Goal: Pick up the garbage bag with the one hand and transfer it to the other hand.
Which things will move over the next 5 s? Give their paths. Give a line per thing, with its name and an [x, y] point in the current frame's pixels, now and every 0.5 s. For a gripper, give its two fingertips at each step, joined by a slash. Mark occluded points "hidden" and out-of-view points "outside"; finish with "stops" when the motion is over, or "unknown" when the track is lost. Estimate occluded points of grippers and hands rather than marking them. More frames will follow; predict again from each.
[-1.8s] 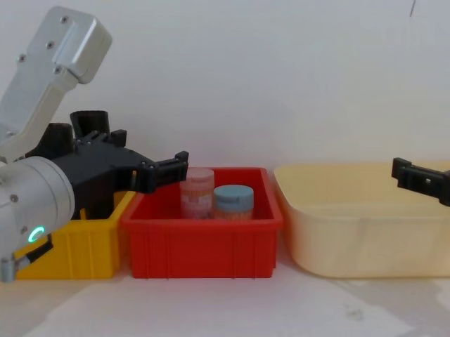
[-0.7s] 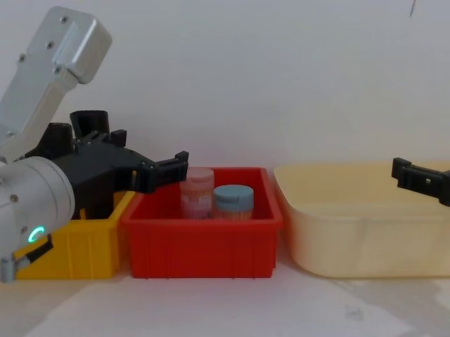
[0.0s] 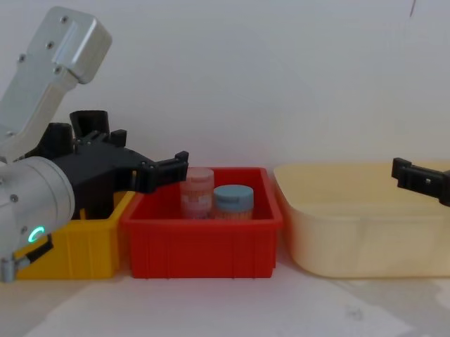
left gripper: [122, 138]/[185, 163] [122, 138]/[185, 163] [122, 138]/[185, 163] [129, 110]/[170, 127] [136, 82]/[155, 91] [143, 54]/[140, 55] [143, 47]/[139, 48] [142, 40]/[137, 40] [141, 32]/[136, 32] [133, 11]/[127, 8] [126, 3]/[117, 0]
right gripper: [395, 169]/[449, 154] [395, 169]/[449, 154] [395, 169]/[449, 154] [361, 141]/[401, 131] [328, 112]/[352, 108] [294, 84]/[302, 84] [268, 90]/[275, 91] [241, 96]/[248, 97] [215, 103]/[220, 104] [225, 99]/[230, 100] [218, 113]/[223, 114]

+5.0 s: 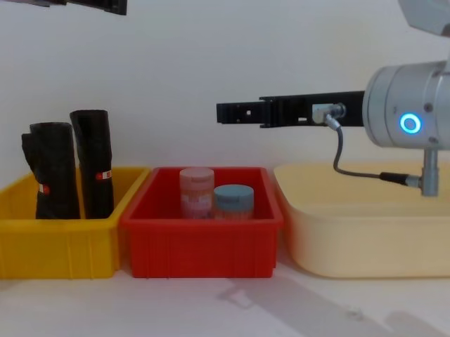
blue-lidded toothpick jar: [233, 216] [233, 216] [233, 216] [233, 216] [233, 216] [233, 216] [233, 216] [233, 216] [232, 216] [228, 217] [226, 208]
left gripper: [126, 3]/[117, 0] [124, 19]/[116, 16] [117, 39]/[109, 36] [91, 71]/[82, 69] [65, 103]/[55, 103] [63, 105]/[52, 106] [60, 108]/[49, 108] stops
right gripper: [218, 113]/[223, 114] [220, 128]/[225, 129] [217, 142]/[222, 143] [194, 155]/[202, 155] [170, 167]/[181, 166] [178, 173]/[189, 171] [186, 179]/[197, 176] [194, 190]/[205, 186] [198, 199]/[209, 194] [197, 202]/[207, 196] [202, 189]/[209, 185]

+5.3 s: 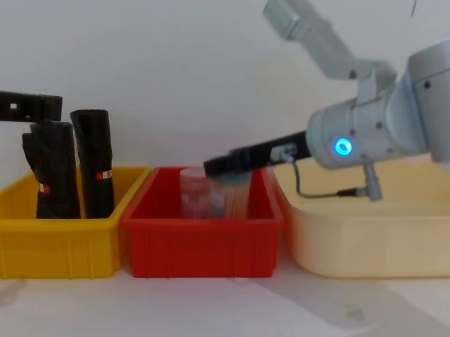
blue-lidded toothpick jar: [229, 194] [295, 120] [321, 120] [321, 170] [321, 210] stops
left gripper: [60, 108]/[49, 108] [60, 108]/[49, 108] [60, 108]/[49, 108] [60, 108]/[49, 108] [61, 106]/[50, 106] [62, 98]/[51, 98] [64, 87]/[53, 87] [65, 83]/[53, 84] [37, 93]/[26, 95] outside outside
right gripper: [205, 168]/[212, 166] [275, 87]/[282, 85] [311, 69]/[318, 67] [325, 93]/[332, 91] [335, 113]/[342, 111] [331, 119]/[338, 117] stops

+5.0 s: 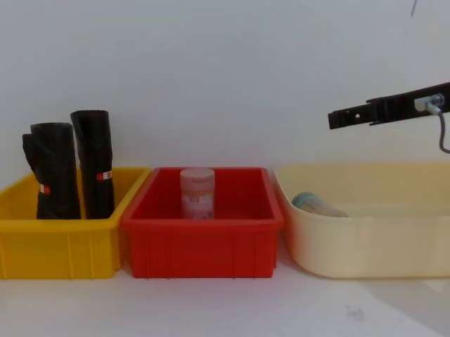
left gripper: outside outside [60, 143]/[82, 152] [42, 147]/[59, 152] [33, 153]/[46, 157] [39, 157]/[52, 161] [45, 153]/[58, 157] [52, 150]/[64, 154] [55, 151]/[67, 154] [58, 151]/[70, 154] [62, 154]/[73, 158]

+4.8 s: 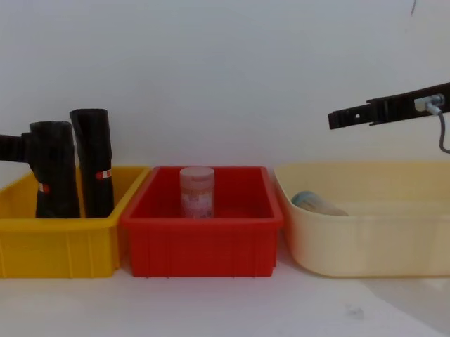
black garbage bag roll: [55, 189] [55, 189] [54, 189] [50, 188] [52, 183] [64, 160] [76, 136] [95, 113] [147, 94] [202, 77] [245, 69]
left gripper: [60, 151]/[71, 154] [66, 160]/[76, 163] [67, 164]/[77, 167] [63, 164]/[72, 167] [62, 160]/[70, 164] [70, 136]/[78, 141] [77, 112]/[86, 118] [94, 90]/[103, 95] [146, 71]/[152, 75] [202, 55]/[207, 57] [247, 46]/[251, 46]

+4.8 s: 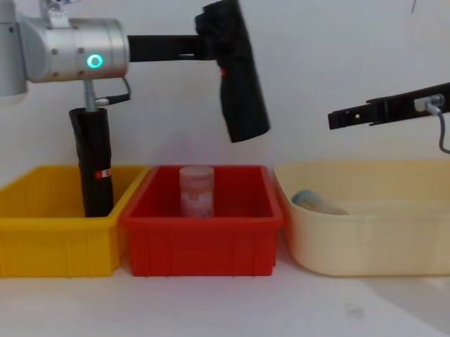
black garbage bag roll: [237, 70] [256, 67] [275, 64] [280, 64] [281, 64] [281, 64] [280, 64] [277, 64] [275, 64] [274, 64] [296, 55]
left gripper: [239, 48]/[243, 48] [259, 43]/[263, 42] [278, 38]/[283, 37] [284, 37]/[289, 36] [284, 37]/[289, 36] [285, 37]/[290, 36] [285, 37]/[290, 36] [285, 37]/[290, 36] [285, 37]/[290, 36] [285, 38]/[294, 35] [284, 38]/[297, 35]
right gripper: [330, 121]/[337, 119] [317, 107]/[324, 105] [304, 93]/[312, 92] [290, 92]/[299, 90] [277, 94]/[285, 92] [262, 96]/[271, 94] [253, 100]/[263, 96] [253, 100]/[262, 97] [255, 100]/[262, 97] [255, 100]/[261, 97] [276, 91]/[282, 88]

